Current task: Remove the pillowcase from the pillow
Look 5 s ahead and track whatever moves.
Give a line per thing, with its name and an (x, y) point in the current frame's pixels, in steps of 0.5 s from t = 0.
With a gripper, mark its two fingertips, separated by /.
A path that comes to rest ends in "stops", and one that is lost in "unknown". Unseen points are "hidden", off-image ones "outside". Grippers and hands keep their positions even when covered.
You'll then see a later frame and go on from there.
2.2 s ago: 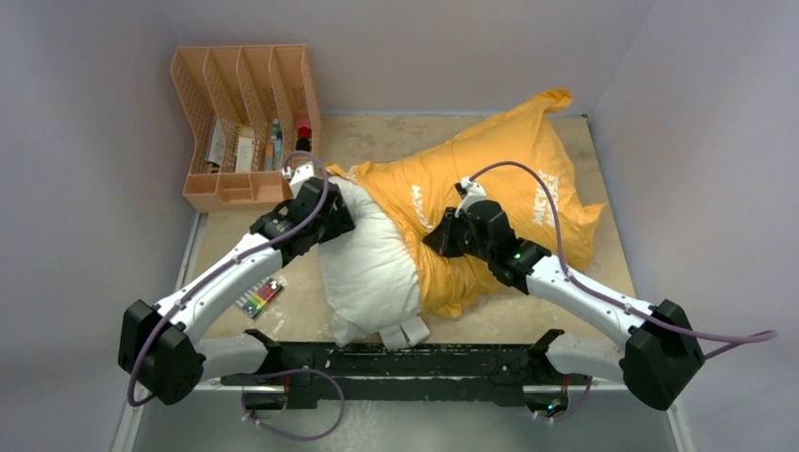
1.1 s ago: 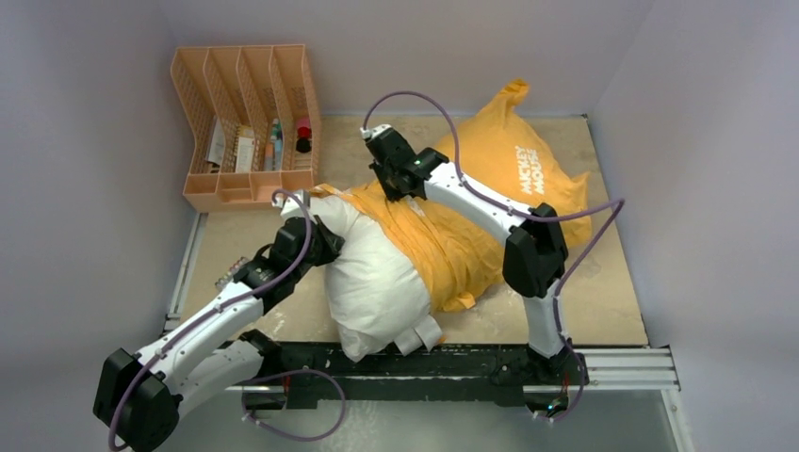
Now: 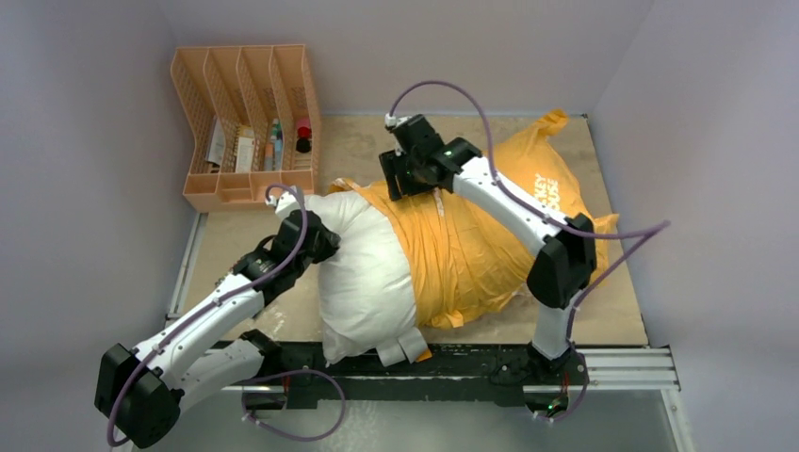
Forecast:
white pillow: (439, 256) (437, 254) (429, 249) (421, 241) (419, 236) (417, 228) (418, 224) (419, 220) (416, 221) (410, 226) (404, 231)
orange pillowcase: (484, 232) (490, 233) (481, 234) (473, 232) (473, 229) (469, 226) (469, 221) (469, 216) (467, 218) (464, 224) (460, 231)
robot's left gripper: (334, 238)/(336, 237) (329, 231)/(331, 230) (315, 233)/(317, 232) (311, 207)/(325, 202) (274, 236)/(302, 224) (309, 273)/(333, 262) (330, 261)/(331, 260) (321, 259)/(322, 258) (305, 242)/(307, 241) (295, 252)/(297, 252) (270, 258)/(292, 245)
robot's right gripper: (393, 193)/(415, 186) (445, 169)/(445, 169) (441, 169)/(464, 168) (413, 277)/(438, 268) (413, 255)/(414, 255) (398, 253)/(412, 251) (371, 295)/(405, 285) (401, 278)/(404, 278) (443, 259)/(444, 259) (410, 228)/(445, 214) (398, 195)/(421, 190)

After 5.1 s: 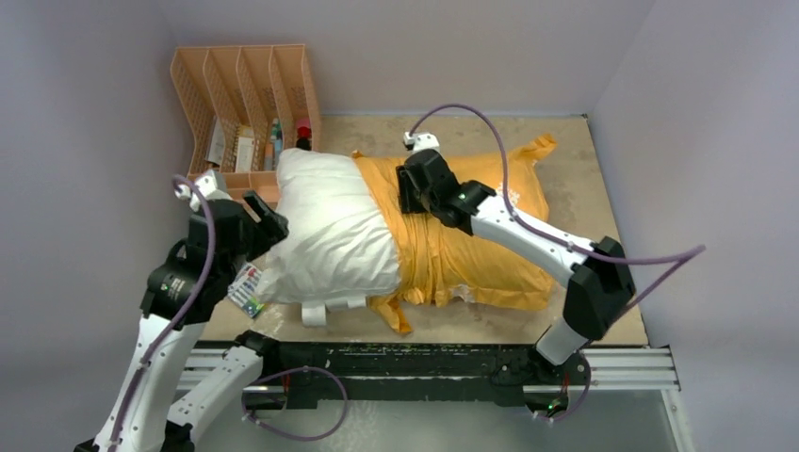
white pillow: (402, 232) (400, 237) (402, 244) (404, 252) (400, 258) (397, 258) (392, 256) (385, 252) (380, 245) (375, 239) (373, 236)
orange pillowcase: (459, 232) (460, 236) (459, 238) (470, 248) (469, 256) (466, 256) (466, 249) (461, 239) (457, 227) (453, 215) (449, 210)
robot's left gripper: (259, 235)/(285, 219) (335, 226)/(354, 221) (342, 232)/(343, 231) (330, 236)/(332, 235) (322, 242)/(324, 241) (318, 239)/(319, 238) (322, 228)/(324, 227) (314, 226)/(316, 225) (321, 222)/(323, 221) (300, 219)/(302, 218) (304, 222)/(306, 221)
robot's right gripper: (401, 200)/(418, 197) (399, 215)/(418, 212) (379, 188)/(411, 178) (405, 175)/(406, 175) (433, 181)/(449, 180) (432, 204)/(460, 200) (477, 226)/(477, 226) (488, 209)/(491, 209) (490, 266)/(491, 266) (528, 213)/(528, 213) (477, 208)/(491, 211)

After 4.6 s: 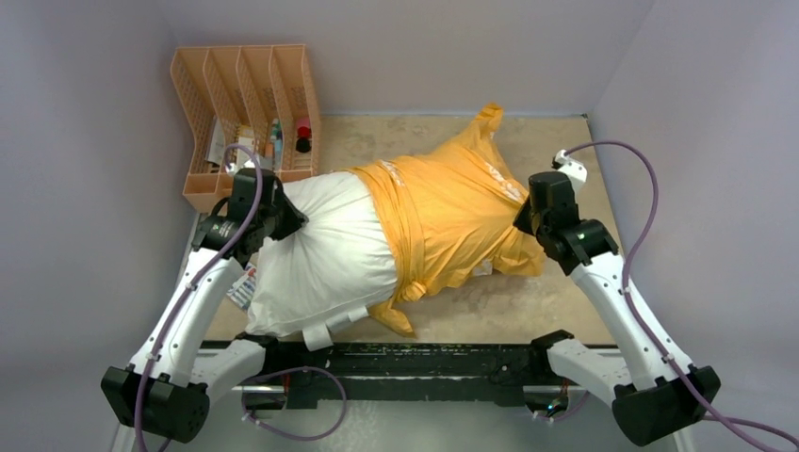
white pillow: (375, 237) (373, 236) (371, 234) (367, 236) (367, 238) (367, 237) (365, 236) (365, 237) (364, 230) (363, 222) (362, 217)
orange pillowcase: (452, 212) (449, 209) (445, 206) (440, 206) (443, 208) (443, 205) (442, 199) (442, 195) (440, 191) (438, 188) (435, 186)
robot's left gripper: (302, 219)/(303, 218) (304, 222)/(306, 221) (304, 224)/(305, 223) (299, 224)/(301, 223) (288, 230)/(311, 218) (289, 227)/(317, 224) (339, 250)/(371, 269) (352, 259)/(383, 283) (354, 257)/(356, 258) (352, 245)/(354, 246) (330, 224)/(332, 224)
robot's right gripper: (525, 214)/(525, 214) (466, 203)/(483, 205) (430, 241)/(434, 241) (464, 220)/(473, 220) (424, 285)/(453, 281) (406, 266)/(425, 271) (415, 261)/(437, 268) (416, 260)/(442, 267) (418, 279)/(439, 280) (402, 265)/(408, 263) (448, 234)/(448, 234)

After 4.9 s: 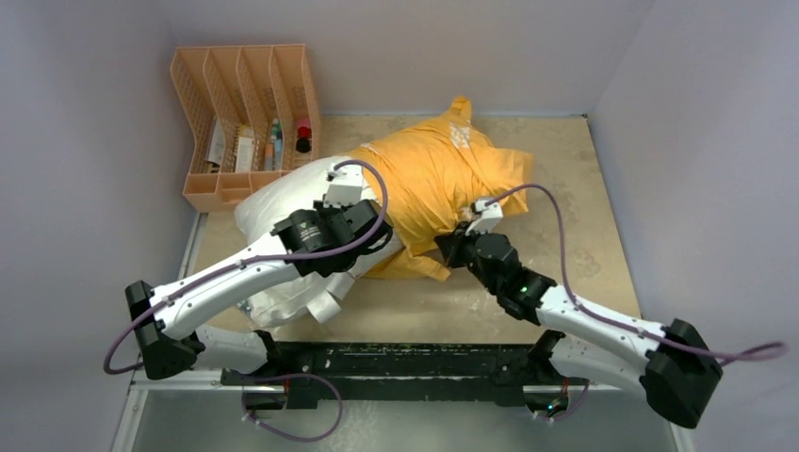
white pillow: (362, 216) (359, 222) (356, 225) (371, 222) (362, 226) (360, 230) (363, 235) (370, 243) (377, 251) (383, 260) (389, 271)
orange pillowcase: (436, 185) (433, 194) (426, 197) (447, 195) (438, 204) (436, 210) (440, 218) (447, 228) (454, 238) (459, 249) (462, 262)
robot's left gripper: (330, 224)/(332, 224) (325, 229)/(327, 229) (327, 231)/(329, 232) (339, 235)/(341, 235) (324, 243)/(326, 243) (324, 246)/(326, 247) (330, 249)/(332, 250) (345, 265)/(346, 265) (343, 252)/(375, 260) (312, 194)/(350, 189) (336, 231)/(337, 231)
robot's right gripper: (440, 237)/(440, 237) (455, 242)/(478, 243) (474, 218)/(488, 222) (523, 208)/(523, 208) (541, 190)/(563, 202) (477, 203)/(495, 206) (566, 197)/(566, 197) (474, 166)/(500, 170) (436, 202)/(443, 201) (447, 219)/(452, 218) (446, 199)/(469, 193)

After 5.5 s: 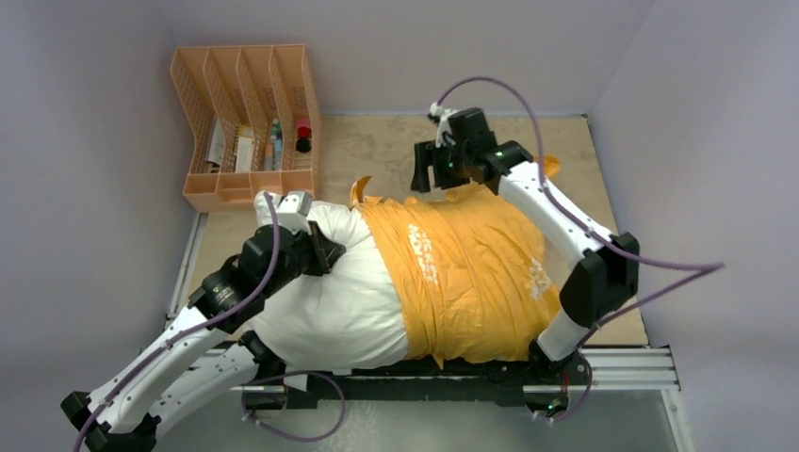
white pillow: (395, 281) (398, 281) (394, 276) (385, 275) (382, 275) (384, 275) (386, 275) (381, 271) (375, 267) (367, 263) (367, 260)
orange pillowcase: (464, 273) (469, 279) (461, 272) (456, 269) (459, 269) (466, 270) (473, 271) (469, 267) (463, 262) (456, 256) (460, 251)
robot's left gripper: (344, 249)/(345, 249) (339, 251)/(341, 251) (327, 248)/(329, 248) (308, 248)/(309, 248) (304, 247)/(305, 247) (304, 248)/(305, 248) (312, 247)/(313, 247) (303, 247)/(304, 246) (297, 236)/(325, 230) (336, 232)/(368, 236) (317, 231)/(319, 231)
robot's right gripper: (411, 186)/(435, 181) (437, 211)/(437, 211) (471, 199)/(471, 199) (505, 187)/(505, 187) (424, 178)/(447, 174) (402, 206)/(404, 205) (468, 194)/(470, 193) (496, 167)/(537, 166) (469, 227)/(485, 232) (471, 203)/(472, 203) (536, 180)/(536, 180)

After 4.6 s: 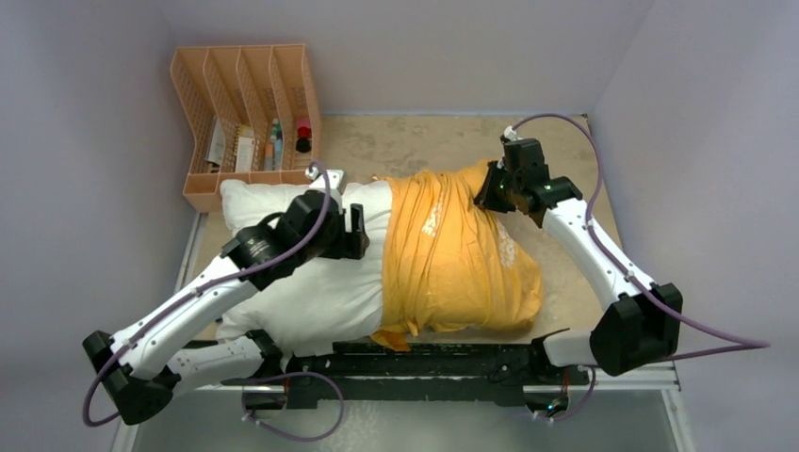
white pillow: (367, 262) (367, 260) (368, 260) (372, 258) (372, 255) (372, 252) (368, 247) (363, 242) (366, 242) (371, 241) (379, 230)
orange pillowcase: (457, 255) (461, 250) (459, 255) (464, 252) (462, 247) (461, 242) (462, 230) (463, 218) (459, 224) (457, 227) (467, 203)
pack of colored markers: hidden hidden hidden hidden hidden (225, 298) (226, 289) (227, 280) stops
robot's left gripper: (337, 237)/(366, 240) (316, 231)/(318, 231) (330, 232)/(358, 229) (358, 235)/(359, 235) (350, 230)/(351, 230) (357, 229)/(383, 234) (373, 282)/(396, 296) (368, 287)/(369, 287) (345, 280)/(346, 280) (355, 270)/(356, 271) (406, 250)/(411, 252)
robot's right gripper: (476, 201)/(477, 202) (535, 178)/(535, 178) (466, 210)/(493, 215) (492, 209)/(492, 209) (499, 192)/(521, 199) (488, 269)/(508, 283) (511, 236)/(511, 236) (542, 214)/(542, 214) (540, 177)/(558, 193) (499, 258)/(512, 275) (492, 256)/(503, 278)

